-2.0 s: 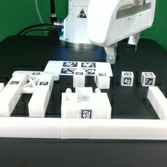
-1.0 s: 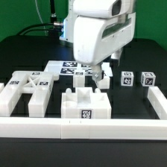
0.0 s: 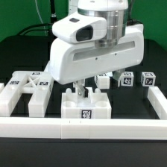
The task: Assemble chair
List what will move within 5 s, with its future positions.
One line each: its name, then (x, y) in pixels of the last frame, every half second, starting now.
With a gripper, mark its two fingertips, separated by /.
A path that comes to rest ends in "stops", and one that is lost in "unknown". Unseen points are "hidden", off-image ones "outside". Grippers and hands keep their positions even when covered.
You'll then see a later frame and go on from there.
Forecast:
white chair seat: (86, 105) (86, 105) (86, 105) (86, 105) (83, 105) (83, 105) (111, 108) (131, 111) (127, 111) (119, 110) (114, 109)
gripper: (86, 94)/(110, 86) (87, 96)/(117, 92) (87, 106)/(117, 103) (89, 109)/(115, 106) (101, 108)/(104, 107) (102, 108)/(103, 107) (124, 110)/(126, 110) (151, 114)/(152, 114) (151, 116)/(153, 115) (133, 104)/(158, 102) (108, 86)/(140, 81)

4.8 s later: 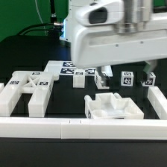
gripper: (113, 88)/(144, 83) (109, 86)/(140, 82) (101, 83)/(130, 79) (98, 83)/(127, 79) (91, 74)/(118, 71) (91, 74)/(118, 70) (90, 75)/(116, 71) (90, 77)/(116, 75) (91, 77)/(115, 75) (91, 81)/(114, 79) (91, 84)/(114, 82)

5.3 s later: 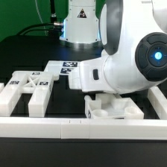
white chair leg: hidden hidden hidden (102, 62) (103, 65) (108, 71) (117, 76) (133, 82) (136, 84) (137, 86) (140, 87)
gripper: (97, 83)/(109, 82) (98, 76)/(109, 75) (94, 62)/(106, 59) (95, 67)/(107, 64) (97, 67)/(110, 64) (106, 64)/(119, 62) (105, 65)/(119, 65) (129, 72)/(143, 71) (130, 75)/(144, 74) (131, 77)/(144, 76) (135, 79)/(148, 78)

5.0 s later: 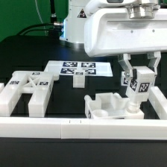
white chair leg: (140, 87) (138, 91) (142, 93) (141, 95) (140, 96) (140, 96) (140, 96) (140, 96) (140, 96) (140, 96) (138, 95)
gripper: (135, 79)/(148, 78) (132, 83)/(145, 81) (136, 85)/(149, 84) (127, 85)/(154, 82) (122, 82)/(152, 79) (124, 73)/(155, 71) (123, 79)/(153, 74) (123, 82)/(152, 73) (122, 88)/(152, 78) (126, 88)/(150, 80) (130, 87)/(143, 83)

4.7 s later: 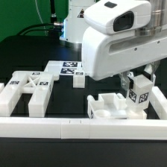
white chair seat: (117, 110) (116, 109) (122, 109) (128, 109) (133, 109) (137, 109) (139, 109) stops
white chair leg: (139, 96) (138, 94) (141, 95) (145, 95) (150, 95) (155, 95) (157, 94) stops
gripper: (130, 87)/(143, 83) (129, 85)/(143, 82) (134, 84)/(150, 83) (139, 84)/(155, 85) (150, 83)/(163, 87) (158, 82)/(166, 87) (152, 80)/outside (146, 82)/outside (141, 87)/outside (144, 89)/outside (150, 88)/(166, 85)

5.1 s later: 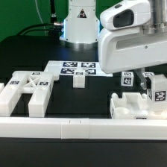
gripper: (150, 88)/(166, 85) (150, 87)/(166, 87) (151, 86)/(165, 88) (159, 85)/(166, 89) (152, 84)/outside (146, 84)/outside (146, 85)/outside (145, 87)/outside (154, 86)/outside (154, 85)/outside (154, 85)/outside

